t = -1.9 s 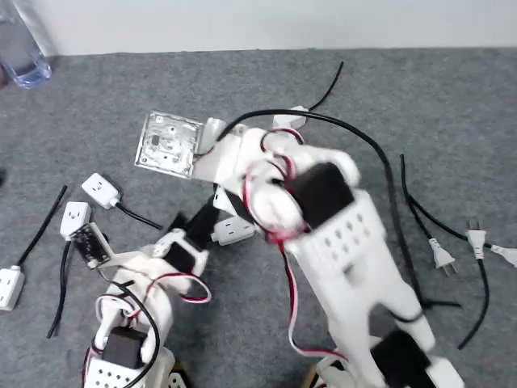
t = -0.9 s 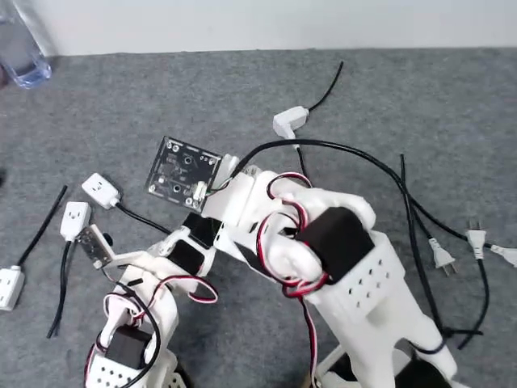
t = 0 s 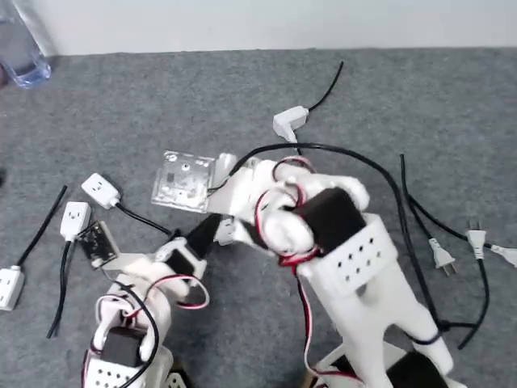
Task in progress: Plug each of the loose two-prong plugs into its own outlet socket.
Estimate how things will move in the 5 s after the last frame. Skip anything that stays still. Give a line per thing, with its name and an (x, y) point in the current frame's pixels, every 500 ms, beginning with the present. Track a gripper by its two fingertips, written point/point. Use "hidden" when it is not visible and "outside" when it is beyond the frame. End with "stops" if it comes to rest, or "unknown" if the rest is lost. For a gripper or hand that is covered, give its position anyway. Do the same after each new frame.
white two-prong plug: hidden hidden (259, 215) (262, 222) (264, 229) (268, 239) (272, 251) (270, 253) (269, 252) stops
left gripper: (218, 213)/(183, 231) (173, 227)/(155, 244) (146, 236)/(139, 252) (146, 236)/(139, 252) (146, 236)/(139, 252) (146, 236)/(139, 252) (146, 236)/(139, 252) (146, 236)/(139, 252) (146, 236)/(139, 252) (146, 236)/(139, 252) (152, 230)/(131, 249)
right gripper: (244, 231)/(251, 218) (256, 223)/(257, 209) (264, 221)/(262, 207) (266, 229)/(266, 215) (268, 237)/(270, 223) (270, 247)/(274, 233) (273, 258)/(279, 245) (271, 259)/(278, 247) (269, 259)/(277, 247) stops

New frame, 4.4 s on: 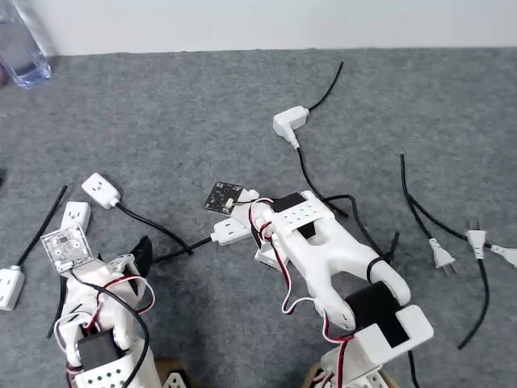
white two-prong plug: (267, 252) (266, 251) (265, 249) (262, 239) (259, 229) (255, 222) (249, 220) (240, 228) (232, 236) stops
left gripper: (146, 236)/(139, 252) (149, 233)/(135, 250) (167, 220)/(125, 242) (195, 212)/(158, 237) (224, 204)/(192, 232) (239, 200)/(211, 229) (233, 200)/(208, 229) (225, 202)/(206, 230) (217, 205)/(203, 230) (220, 202)/(203, 230) (222, 204)/(203, 230)
right gripper: (267, 259)/(275, 247) (267, 258)/(274, 246) (266, 256)/(273, 244) (263, 246)/(270, 234) (260, 236)/(266, 223) (256, 229)/(262, 217) (251, 227)/(256, 214) (244, 234)/(247, 221) (237, 241)/(238, 227) stops

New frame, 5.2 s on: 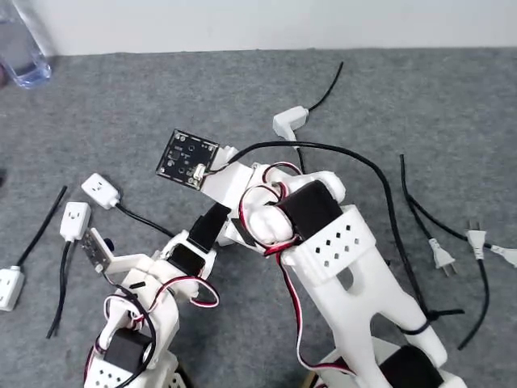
white two-prong plug: (234, 234) (235, 234) (236, 234) (235, 233) (235, 232) (251, 237) (283, 247) (285, 253) (288, 261) hidden hidden
left gripper: (223, 205)/(203, 230) (223, 205)/(203, 230) (223, 205)/(203, 230) (222, 203)/(202, 230) (221, 201)/(202, 230) (227, 200)/(205, 228) (242, 199)/(211, 227) (245, 204)/(212, 230) (241, 204)/(208, 230) (174, 197)/(159, 234) (160, 196)/(149, 234)
right gripper: (239, 240)/(242, 226) (240, 240)/(242, 226) (241, 240)/(243, 226) (240, 239)/(243, 226) (239, 238)/(242, 225) (256, 243)/(258, 229) (289, 253)/(289, 239) (290, 260)/(291, 246) (288, 268)/(295, 255) (277, 275)/(284, 263) (273, 279)/(281, 266)

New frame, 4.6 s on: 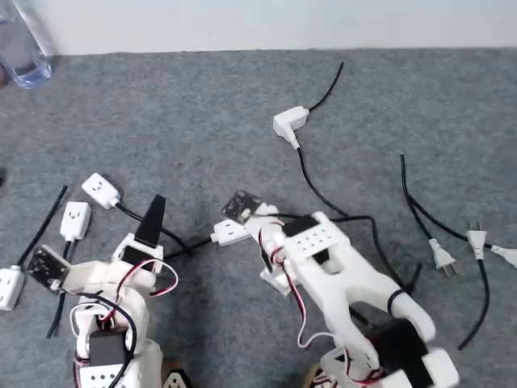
white two-prong plug: hidden hidden hidden hidden hidden hidden (265, 245) (259, 237) (249, 228) (243, 229) (245, 228)
left gripper: (160, 196)/(149, 234) (160, 196)/(149, 234) (159, 196)/(149, 234) (159, 196)/(149, 234) (159, 196)/(149, 234) (170, 199)/(156, 234) (198, 190)/(180, 231) (222, 189)/(199, 230) (235, 200)/(208, 233) stops
right gripper: (275, 277)/(282, 265) (273, 279)/(280, 267) (271, 280)/(279, 268) (269, 282)/(277, 270) (269, 282)/(277, 269) (269, 281)/(277, 269) (267, 264)/(275, 252) (260, 245)/(267, 232) (252, 235)/(257, 222) (247, 237)/(251, 224) (248, 235)/(253, 222)

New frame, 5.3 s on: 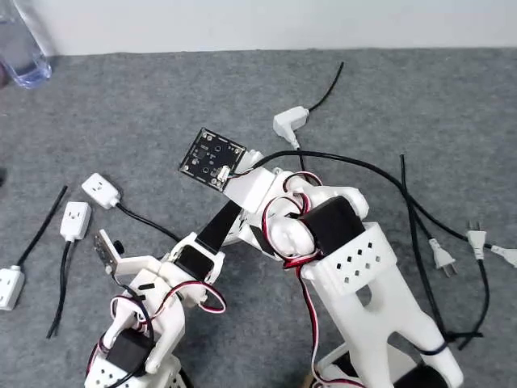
white two-prong plug: (246, 227) (246, 227) (249, 225) (252, 222) (254, 219) (255, 218) (265, 183) (260, 193) (272, 238) (280, 267) (282, 271)
left gripper: (237, 201)/(208, 233) (237, 201)/(208, 233) (234, 196)/(206, 231) (235, 195)/(206, 231) (236, 193)/(206, 231) (236, 192)/(206, 231) (225, 191)/(200, 231) (196, 196)/(175, 236) stops
right gripper: (249, 234)/(254, 221) (249, 234)/(254, 221) (251, 232)/(257, 219) (254, 229)/(260, 216) (257, 227)/(262, 214) (258, 226)/(263, 213) (269, 192)/(273, 178) (263, 201)/(269, 188) (275, 246)/(281, 232) (283, 275)/(288, 261) (283, 278)/(288, 264)

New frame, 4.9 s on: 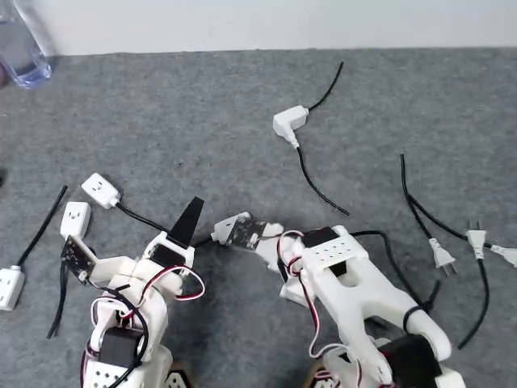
right gripper: (284, 279)/(290, 265) (275, 272)/(280, 259) (271, 272)/(278, 259) (271, 273)/(277, 261) (269, 274)/(276, 261) (267, 274)/(275, 262) (267, 268)/(274, 256) (270, 260)/(277, 248) (271, 255)/(279, 243) (271, 255)/(279, 243) (279, 269)/(288, 257)

